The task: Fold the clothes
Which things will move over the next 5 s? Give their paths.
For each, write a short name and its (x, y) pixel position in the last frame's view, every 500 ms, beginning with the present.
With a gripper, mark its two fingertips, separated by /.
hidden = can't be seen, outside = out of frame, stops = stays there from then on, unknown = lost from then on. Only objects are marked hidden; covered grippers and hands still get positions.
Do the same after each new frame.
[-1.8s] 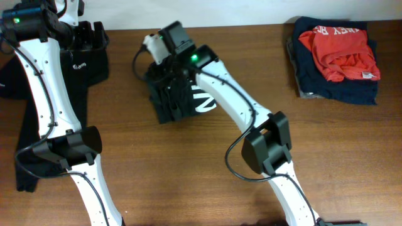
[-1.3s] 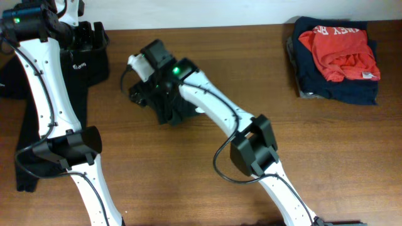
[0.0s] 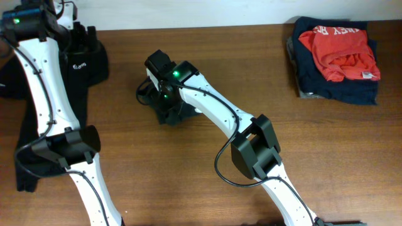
black Nike T-shirt: (180, 100) (179, 101) (178, 101) (178, 101) (182, 100) (198, 94) (200, 95) (202, 95) (207, 95) (212, 95) (242, 81)
robot's left gripper: (65, 50)/(97, 45) (43, 57)/(76, 48) (45, 58)/(78, 49) (47, 60)/(79, 51) (49, 61)/(81, 52) (53, 59)/(84, 51) (57, 55)/(89, 48) (56, 55)/(88, 48) (35, 65)/(67, 55) stops
robot's right gripper: (164, 105)/(165, 105) (144, 133)/(155, 124) (166, 100)/(178, 94) (195, 88)/(195, 88) (202, 109)/(202, 109) (224, 85)/(225, 85) (228, 59)/(249, 59) (176, 87)/(200, 86) (152, 108)/(169, 103) (191, 115)/(208, 111) (214, 84)/(232, 84)

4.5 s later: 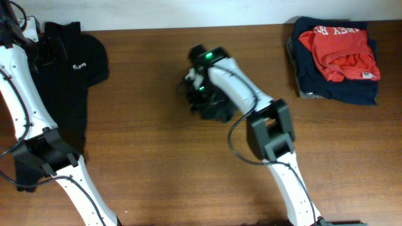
black Nike T-shirt: (212, 95) (242, 81) (242, 80) (242, 80) (241, 80) (241, 80) (239, 80) (234, 83) stops
robot's right gripper: (191, 115)/(208, 111) (214, 84)/(232, 84) (240, 89)/(262, 89) (239, 102)/(257, 99) (239, 107)/(252, 104) (239, 107)/(242, 106) (220, 99)/(220, 99) (199, 114)/(212, 114) (221, 93)/(240, 99) (234, 99)/(249, 110) (234, 99)/(240, 105)

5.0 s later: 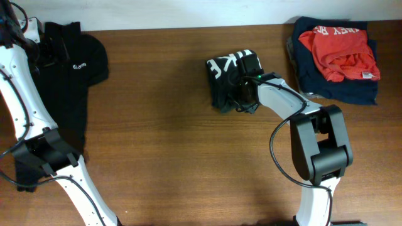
black Nike T-shirt: (236, 81) (237, 78) (296, 41) (330, 25) (341, 25) (338, 32) (339, 38) (339, 40) stops
robot's left gripper: (38, 67)/(69, 56) (38, 67)/(69, 56) (38, 67)/(69, 56) (37, 61)/(68, 51) (38, 62)/(69, 51) (40, 64)/(70, 53) (63, 76)/(90, 66) (63, 76)/(90, 66) (62, 73)/(90, 64) (67, 72)/(95, 63) (74, 76)/(100, 68)
robot's right gripper: (234, 99)/(240, 105) (248, 96)/(249, 96) (303, 44)/(304, 44) (349, 16)/(350, 16) (350, 27)/(351, 27) (342, 34)/(343, 34) (342, 47)/(368, 46) (383, 33)/outside (345, 20)/(380, 13) (332, 37)/(359, 37) (332, 41)/(356, 43)

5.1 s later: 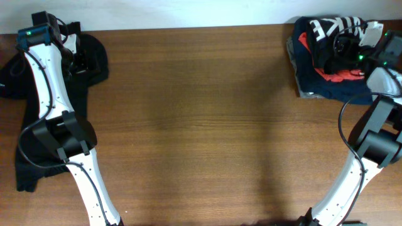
robot's left gripper: (74, 76)/(100, 68) (74, 76)/(100, 68) (74, 76)/(100, 68) (74, 76)/(100, 68) (74, 76)/(100, 68) (74, 76)/(100, 67) (74, 76)/(100, 67) (74, 76)/(100, 67) (74, 74)/(101, 66) (74, 24)/(117, 26) (78, 53)/(121, 58)
robot's right gripper: (334, 39)/(357, 42) outside outside (269, 20)/(305, 2) (284, 58)/(323, 38) (286, 127)/(323, 117) (279, 140)/(312, 133) stops

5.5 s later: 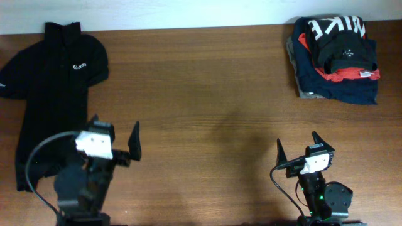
robot's left gripper: (98, 119)/(136, 124) (98, 130)/(136, 134) (103, 142)/(138, 144) stops

